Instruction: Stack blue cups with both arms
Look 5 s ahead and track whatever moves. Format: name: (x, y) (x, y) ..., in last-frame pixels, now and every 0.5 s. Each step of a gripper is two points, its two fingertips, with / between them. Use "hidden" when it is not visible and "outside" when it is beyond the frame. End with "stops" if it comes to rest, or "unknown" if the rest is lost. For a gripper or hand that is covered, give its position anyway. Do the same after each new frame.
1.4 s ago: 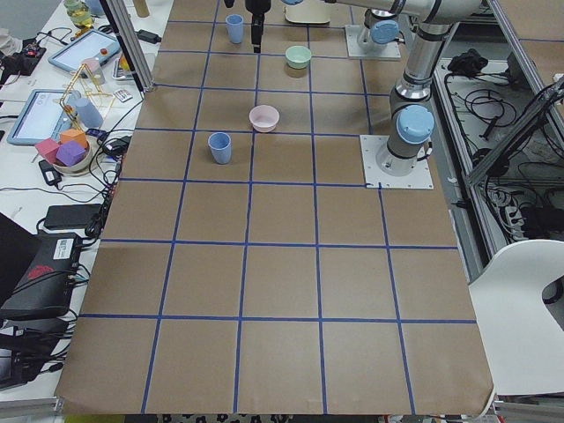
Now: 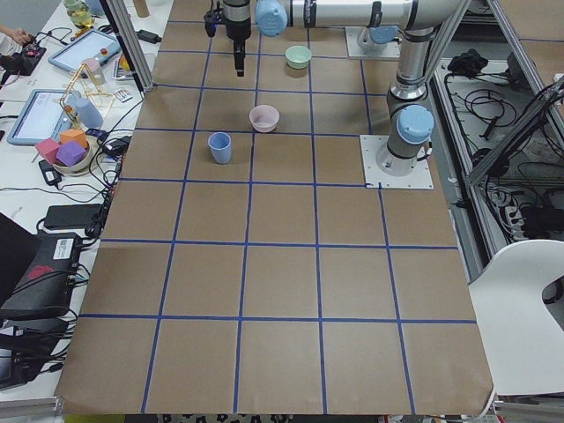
blue cup: (219, 148) (219, 148) (219, 148) (217, 143) (205, 104) (222, 77) stops
blue cup: hidden hidden hidden (234, 28) hidden hidden hidden hidden hidden (221, 20) (227, 36)
right gripper: (241, 77)/(241, 71) (232, 100)/(233, 95) (224, 124)/(225, 120) (215, 139)/(216, 134) (205, 98)/(206, 94) (222, 72)/(222, 68) (225, 69)/(225, 65) (229, 69)/(228, 64) (249, 62)/(248, 58) (266, 57)/(264, 53) (259, 61)/(258, 57)
left gripper: outside outside outside (233, 19)/(232, 15) outside outside outside outside outside (221, 11)/(220, 8) (227, 28)/(226, 24)

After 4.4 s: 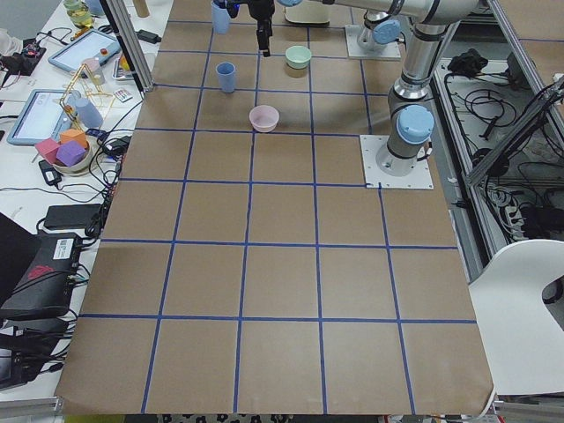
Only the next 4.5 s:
blue cup: (220, 18) (226, 34) (228, 46) (228, 54) (226, 59) (225, 65) stops
right gripper: (267, 56)/(265, 52) (260, 61)/(259, 56) (257, 64)/(257, 60) stops
left gripper: (220, 9)/(219, 5) (226, 25)/(225, 22) (229, 39)/(227, 35) (229, 45)/(228, 41) (227, 46)/(228, 40) (226, 47)/(229, 38) outside outside outside outside

